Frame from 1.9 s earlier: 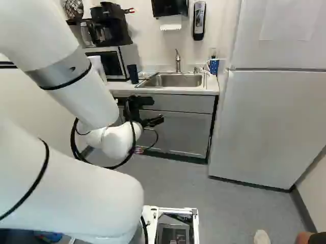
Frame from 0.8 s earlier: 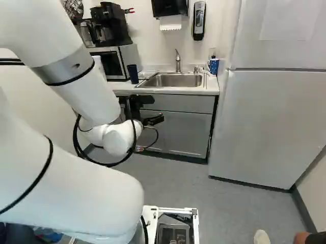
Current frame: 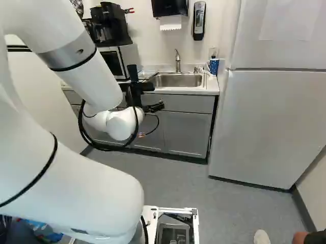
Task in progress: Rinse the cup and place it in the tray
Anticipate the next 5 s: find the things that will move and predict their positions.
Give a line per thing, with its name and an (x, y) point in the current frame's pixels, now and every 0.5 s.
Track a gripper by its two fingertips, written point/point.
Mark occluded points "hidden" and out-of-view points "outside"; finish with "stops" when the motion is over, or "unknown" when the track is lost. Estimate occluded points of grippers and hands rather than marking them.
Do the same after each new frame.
black robot gripper: (136, 103)/(162, 104) (136, 95)/(162, 96) (136, 88)/(162, 89) (136, 83)/(162, 84) (136, 79)/(162, 80) (136, 76)/(163, 77) (137, 72)/(163, 73) (137, 68)/(163, 68) (137, 63)/(163, 64) stops

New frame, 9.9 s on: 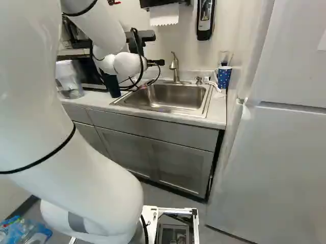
metal faucet handle: (175, 57) (175, 57) (175, 57) (175, 57) (175, 57) (180, 57) (192, 57) (194, 58) (196, 59) stops
black robot gripper: (137, 62)/(164, 63) (137, 55)/(163, 56) (137, 53)/(163, 54) (137, 51)/(163, 53) (137, 51)/(163, 53) (137, 51)/(163, 53) (137, 51)/(163, 53) (137, 51)/(163, 53) (137, 51)/(163, 53) (138, 51)/(165, 53) (143, 51)/(169, 52)

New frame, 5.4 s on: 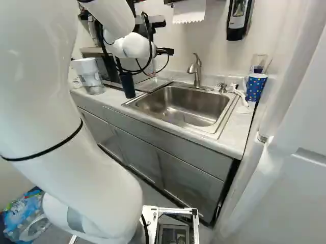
black robot gripper: (146, 51)/(172, 52) (152, 50)/(178, 52) (158, 50)/(183, 51) (164, 51)/(188, 53) (169, 53)/(192, 55) (173, 53)/(195, 55) (175, 53)/(197, 55) (175, 52)/(197, 54) (175, 51)/(197, 53) stops

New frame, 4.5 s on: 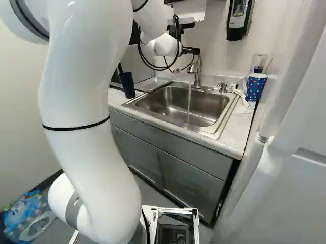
black robot gripper: (177, 49)/(199, 51) (177, 49)/(199, 51) (177, 48)/(199, 49) (176, 46)/(199, 48) (176, 44)/(199, 46) (175, 45)/(199, 47) (176, 48)/(201, 51) (177, 53)/(202, 57) (177, 58)/(203, 63) (175, 68)/(201, 73) (171, 80)/(198, 84)

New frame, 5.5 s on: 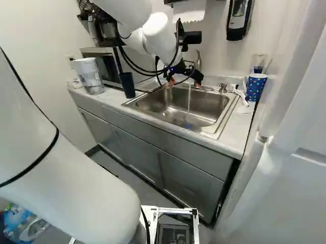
black robot gripper: (171, 81)/(198, 86) (169, 82)/(196, 86) (160, 82)/(186, 86) (151, 83)/(178, 85) (142, 83)/(169, 85) (134, 83)/(160, 84) (126, 82)/(152, 83) (119, 83)/(145, 83) (116, 86)/(141, 84) stops

